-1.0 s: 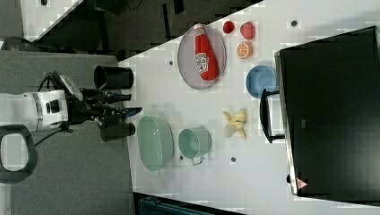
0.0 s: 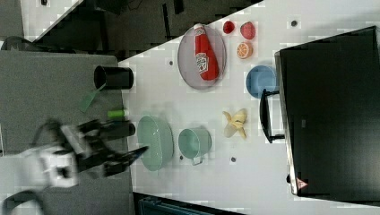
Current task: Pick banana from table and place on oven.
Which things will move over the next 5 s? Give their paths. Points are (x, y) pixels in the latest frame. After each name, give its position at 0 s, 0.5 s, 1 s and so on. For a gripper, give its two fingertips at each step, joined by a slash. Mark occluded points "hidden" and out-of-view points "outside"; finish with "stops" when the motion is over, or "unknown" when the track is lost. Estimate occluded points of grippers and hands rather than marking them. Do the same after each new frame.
peeled yellow toy banana: (236, 124) (236, 124) (236, 124) (236, 121) (221, 119) (202, 118) (160, 104) (178, 99) (273, 105) (302, 104) (316, 108)
black two-finger gripper: (129, 124)/(148, 147) (172, 123)/(188, 145) (215, 123)/(227, 143) (228, 124)/(239, 135) (213, 123)/(225, 132) (194, 121)/(206, 130) (150, 111)/(167, 119) (167, 108)/(185, 118) (261, 115)/(276, 128) (290, 116)/(305, 129) (255, 105)/(272, 119)

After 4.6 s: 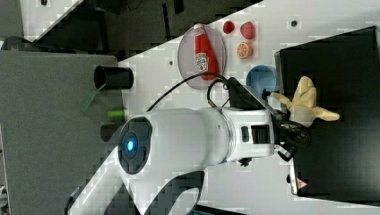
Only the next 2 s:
peeled yellow toy banana: (304, 104) (317, 109) (331, 114) (338, 117) (338, 117)
black two-finger gripper: (292, 116)/(307, 129) (249, 104)/(268, 118) (207, 91)/(228, 108) (159, 96)/(180, 114) (105, 123)/(120, 143)

